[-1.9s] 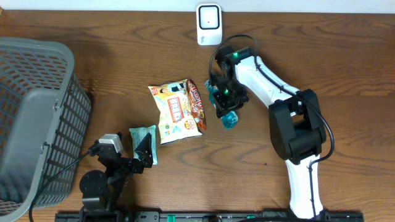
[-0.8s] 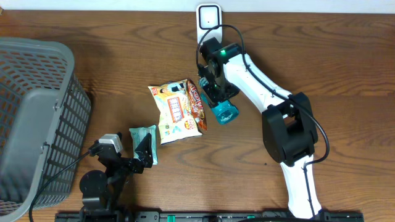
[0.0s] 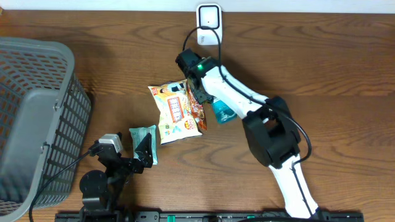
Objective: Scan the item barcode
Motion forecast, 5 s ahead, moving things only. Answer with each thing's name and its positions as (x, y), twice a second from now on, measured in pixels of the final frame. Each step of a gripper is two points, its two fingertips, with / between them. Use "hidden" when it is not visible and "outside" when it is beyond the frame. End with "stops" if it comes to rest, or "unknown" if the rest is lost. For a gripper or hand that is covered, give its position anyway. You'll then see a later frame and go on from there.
blue mouthwash bottle: (220, 104) (221, 105) (222, 109) (219, 108) (219, 108) (217, 110) (216, 111) (216, 110) (216, 107) (216, 99) (217, 88)
robot's right gripper: (206, 94)/(224, 84) (211, 99)/(220, 95) (211, 104)/(217, 100) (202, 103)/(207, 100) (200, 101)/(203, 100) (198, 104)/(201, 103) (197, 104)/(200, 103) (197, 103)/(200, 102) (198, 100)/(201, 97) (203, 93)/(207, 90) (201, 82)/(206, 77)

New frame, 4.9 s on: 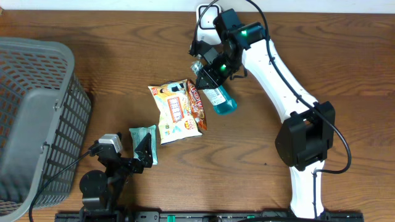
blue mouthwash bottle: (215, 91) (224, 74) (231, 55) (225, 30) (251, 29) (294, 44) (386, 99) stops
robot's right gripper: (199, 85)/(203, 80) (211, 66)/(216, 60) (216, 44)/(221, 38) outside (203, 14)/(206, 8) (328, 50)/(335, 45) (391, 83)/outside (360, 58)/(389, 68) (309, 30)/(342, 31) (225, 37)/(253, 31) (190, 64)/(217, 55)

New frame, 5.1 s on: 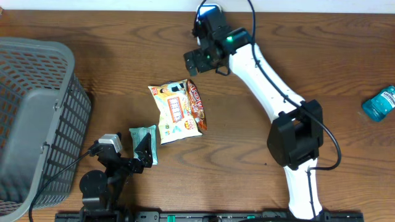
robot's right gripper: (187, 67)/(213, 59) (178, 91)/(203, 80) (180, 70)/(202, 58) (181, 76)/(203, 65) (181, 76)/(203, 66) (201, 77)/(228, 73) (203, 90)/(228, 85) (186, 104)/(211, 95) (178, 106)/(202, 97) (184, 106)/(204, 97) (191, 104)/(207, 98)

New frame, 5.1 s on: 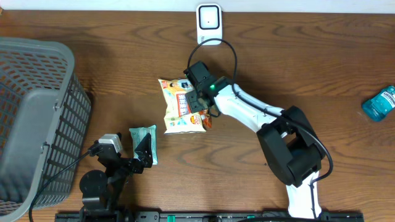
red candy bar: (204, 104) (207, 104) (209, 104) (221, 110) (222, 116) (222, 105) (225, 85) (230, 62) (235, 39) (265, 39) (358, 54)
yellow snack bag: (182, 106) (185, 107) (188, 104) (197, 110) stops
robot's right gripper: (193, 103)/(208, 97) (196, 100)/(216, 94) (200, 99)/(212, 96) (214, 103)/(214, 103) (216, 114)/(216, 114) (217, 117)/(217, 117) (226, 58)/(226, 58) (234, 28)/(234, 28) (221, 25)/(221, 25) (266, 40)/(266, 40) (361, 69)/(361, 69)

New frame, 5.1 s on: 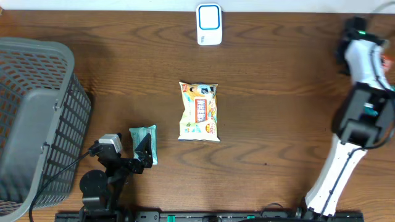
red candy bar: (378, 57) (371, 93) stops
yellow snack bag: (199, 112) (199, 112) (199, 112) (199, 112) (199, 113) (193, 116) (188, 109) (191, 110) (190, 109) (197, 108) (200, 101)
robot's right gripper: (379, 76)/(379, 76) (366, 77)/outside (245, 53)/(275, 61) (182, 127)/(205, 120) (196, 126)/(196, 126) (192, 116)/(192, 116) (191, 108)/(191, 108) (178, 119)/(195, 96) (189, 124)/(203, 105) (200, 120)/(200, 120) (205, 104)/(205, 104)

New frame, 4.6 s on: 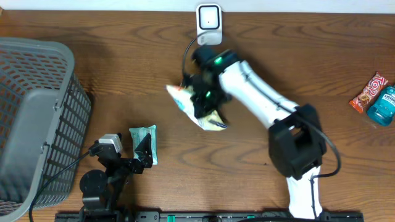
yellow snack bag: (198, 108) (201, 99) (204, 90) (206, 87) (206, 74) (197, 14) (202, 1) (229, 4) (303, 38) (365, 82) (367, 83)
robot's right gripper: (197, 114)/(197, 114) (203, 101)/(203, 101) (199, 100)/(199, 100) (204, 103)/(204, 103) (206, 97)/(206, 96) (197, 14)/(197, 14) (197, 4)/(198, 4) (213, 15)/(214, 15) (316, 34)/(316, 34) (346, 58)/(372, 67) (242, 51)/(269, 57)

